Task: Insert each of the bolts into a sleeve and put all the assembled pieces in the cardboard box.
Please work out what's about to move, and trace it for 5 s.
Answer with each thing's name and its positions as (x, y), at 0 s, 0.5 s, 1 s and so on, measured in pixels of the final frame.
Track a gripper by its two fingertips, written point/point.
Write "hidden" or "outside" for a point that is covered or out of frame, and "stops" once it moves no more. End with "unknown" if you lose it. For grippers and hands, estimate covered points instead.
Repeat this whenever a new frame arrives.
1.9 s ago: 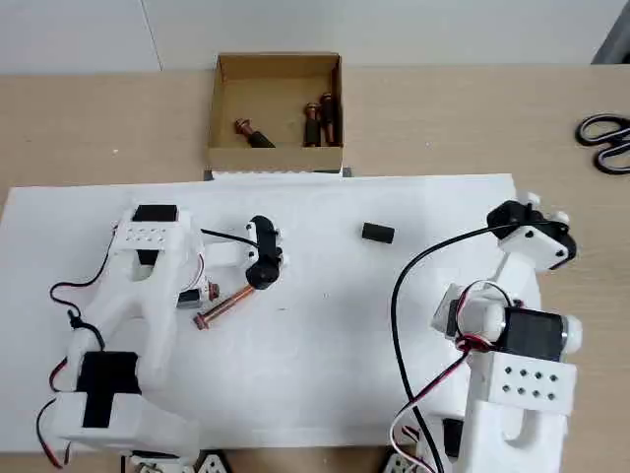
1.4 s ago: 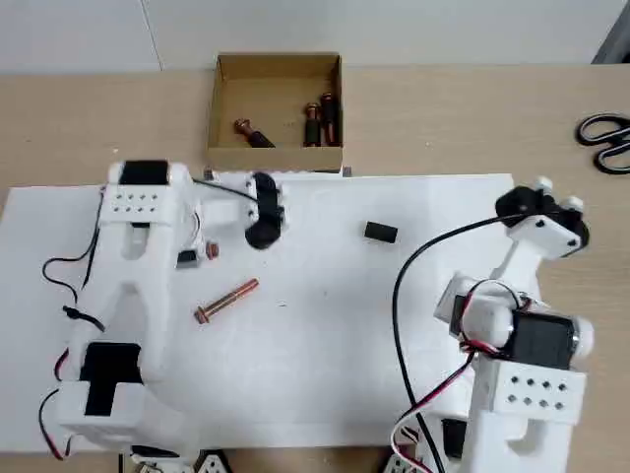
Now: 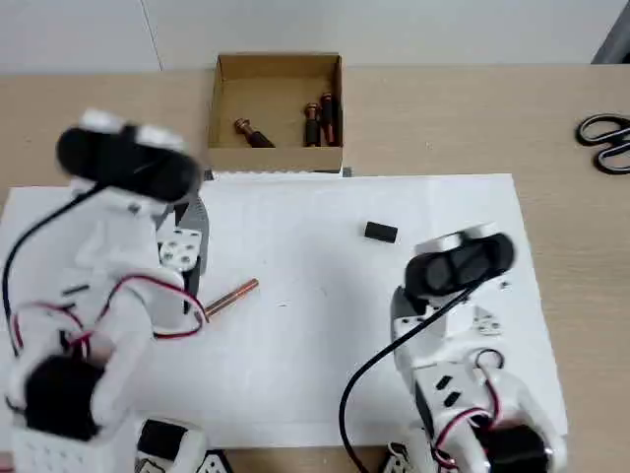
copper bolt: hidden (206, 257) (242, 275) (248, 277) (255, 279) (261, 292) (268, 306) (282, 318) (292, 320) hidden hidden
black sleeve: (417, 300) hidden (305, 304) (294, 310) (283, 315) (283, 315) (284, 316) (287, 318) (302, 304) (332, 272) (363, 240)
left gripper: (197, 193)/(180, 195) (206, 235)/(188, 247) (244, 254)/(224, 263) (251, 255)/(230, 265) (258, 256)/(236, 266) (265, 270)/(243, 279) (273, 286)/(251, 293) (283, 315)/(259, 304) (278, 329)/(253, 299) (249, 302)/(230, 281) (220, 275)/(207, 263)
right gripper: (403, 291)/(426, 285) (345, 308)/(366, 295) (298, 315)/(317, 300) (284, 316)/(305, 300) (271, 317)/(292, 300) (273, 317)/(293, 298) (274, 317)/(294, 297) (276, 316)/(297, 296) (289, 303)/(312, 283) (319, 274)/(343, 258) (348, 245)/(373, 234)

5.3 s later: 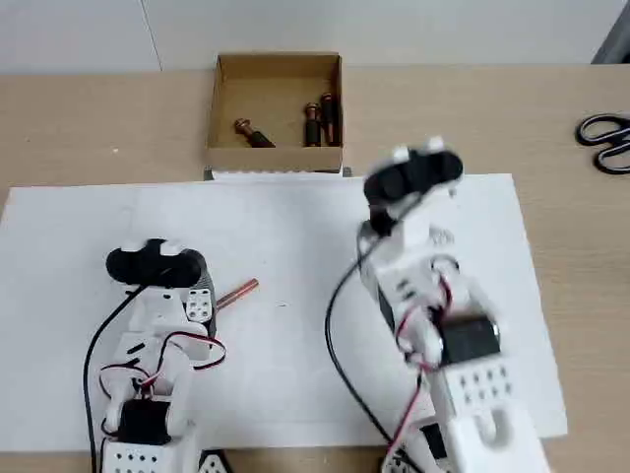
copper bolt: hidden (349, 106) (312, 97) (300, 118) hidden (298, 129) stops
black sleeve: (381, 221) (349, 110) hidden hidden hidden (299, 135) stops
right gripper: (366, 228)/(391, 219) (339, 117)/(359, 110) (302, 104)/(321, 99) (291, 125)/(313, 119) (295, 128)/(323, 121) (316, 133)/(344, 129) (346, 155)/(370, 145) (368, 200)/(383, 179) (376, 227)/(386, 201) (375, 243)/(383, 217) (378, 240)/(384, 224)

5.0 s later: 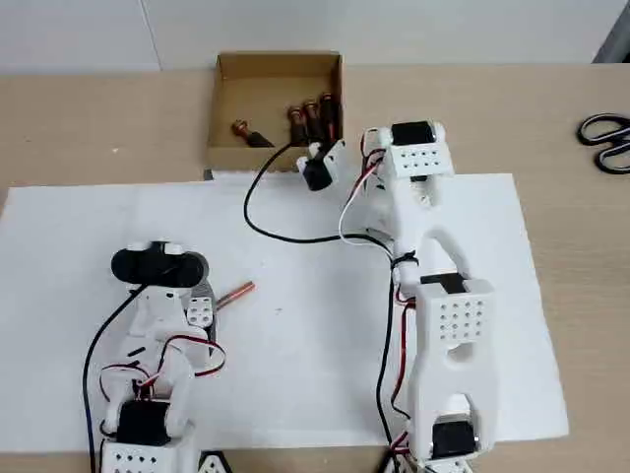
copper bolt: (222, 304) (219, 304) (219, 305) (219, 305) (219, 305) (219, 305) (219, 305) (219, 305) (219, 305) (206, 278) (190, 244)
left gripper: (204, 259)/(195, 254) (204, 259)/(195, 254) (197, 262)/(188, 257) (189, 266)/(180, 261) (193, 269)/(173, 262) (202, 269)/(172, 253) (204, 288)/(180, 262) (208, 316)/(193, 287) (214, 323)/(203, 296) (208, 293)/(197, 277) (199, 253)/(188, 251)
right gripper: (378, 240)/(384, 224) (381, 221)/(388, 204) (415, 244)/(425, 237) (456, 279)/(469, 283) (485, 306)/(501, 315) (495, 316)/(511, 325) stops

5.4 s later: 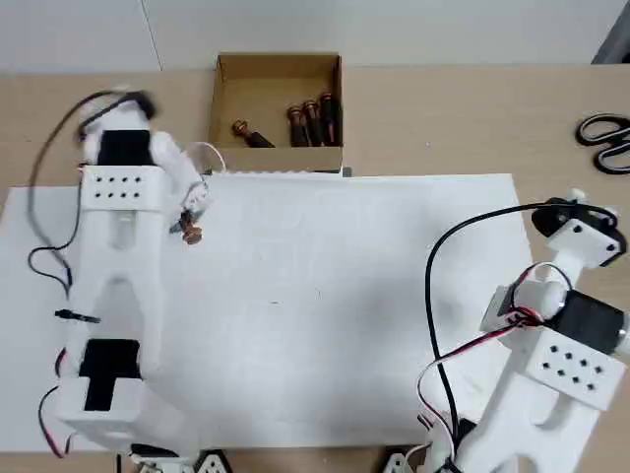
copper bolt: (177, 217) (179, 230) (180, 244) (182, 257) (182, 257) (182, 257) (182, 257) (182, 259) (182, 262) hidden hidden
left gripper: (192, 222)/(180, 230) (202, 226)/(177, 236) (212, 231)/(173, 243) (222, 236)/(169, 250) (197, 263)/(168, 241) (180, 276)/(177, 242) (194, 284)/(191, 249) (200, 290)/(198, 257) (201, 272)/(199, 256) (204, 234)/(201, 224) (210, 180)/(202, 171)
right gripper: (495, 316)/(511, 325) (495, 316)/(511, 325) (495, 316)/(511, 325) (495, 316)/(511, 325) (495, 316)/(511, 325) (495, 316)/(511, 325) (495, 316)/(511, 325) (495, 316)/(511, 325) (495, 316)/(511, 325) (495, 309)/(513, 317) (494, 298)/(517, 304)

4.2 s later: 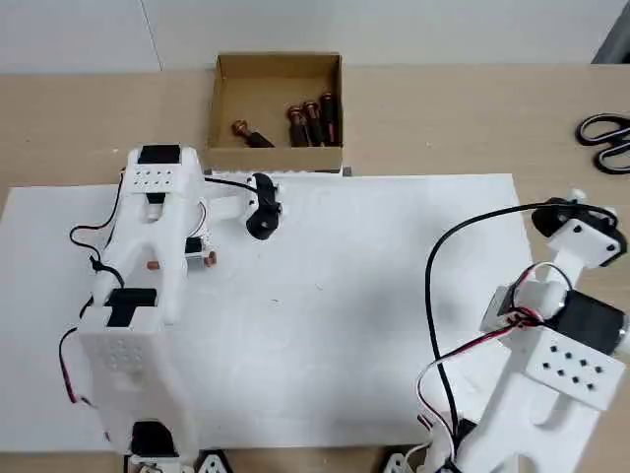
copper bolt: (182, 262) hidden hidden (210, 247) (224, 255) (247, 267) (264, 277) (271, 281) (279, 286) (285, 299) (291, 312)
black sleeve: hidden hidden (508, 294) hidden hidden hidden (309, 323) (304, 326) (299, 329) hidden hidden
left gripper: (201, 266)/(200, 255) (206, 212)/(201, 203) (209, 189)/(200, 184) (209, 210)/(196, 216) (223, 227)/(207, 237) (246, 240)/(229, 251) (263, 250)/(245, 261) (271, 254)/(252, 264) (279, 258)/(259, 268) (286, 276)/(265, 283) (293, 293)/(272, 298)
right gripper: (495, 316)/(511, 325) (495, 305)/(515, 312) (471, 298)/(493, 301) (411, 299)/(433, 294) (365, 309)/(386, 298) (328, 324)/(347, 310) (303, 334)/(322, 318) (299, 335)/(318, 320) stops

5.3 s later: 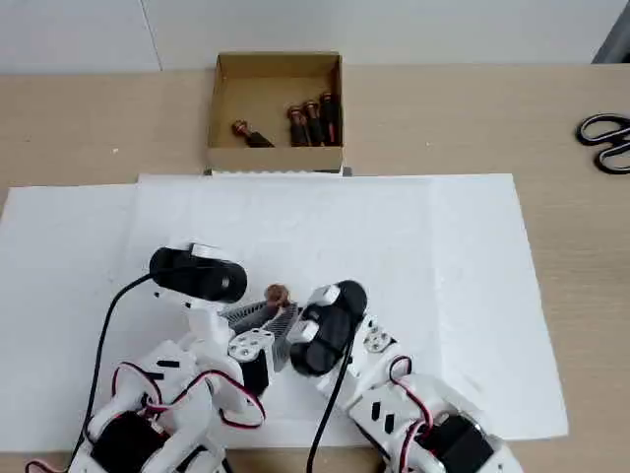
copper bolt: (294, 319) (314, 332) (358, 297) (366, 228) (365, 151) (353, 84) (327, 65) (305, 101) (284, 131) stops
black sleeve: hidden hidden hidden hidden hidden (352, 85) (326, 62) (304, 100) (284, 135) stops
left gripper: (297, 304)/(276, 306) (304, 339)/(271, 305) (216, 281)/(193, 270) (202, 273)/(185, 268) (207, 279)/(195, 274) (210, 282)/(201, 278) stops
right gripper: (296, 334)/(315, 318) (302, 332)/(321, 316) (344, 302)/(364, 288) (352, 233)/(374, 223) (352, 155)/(375, 148) (339, 89)/(363, 84) (315, 71)/(337, 65) (304, 92)/(330, 86) (304, 93)/(336, 85) (319, 66)/(350, 60) (337, 47)/(366, 42)

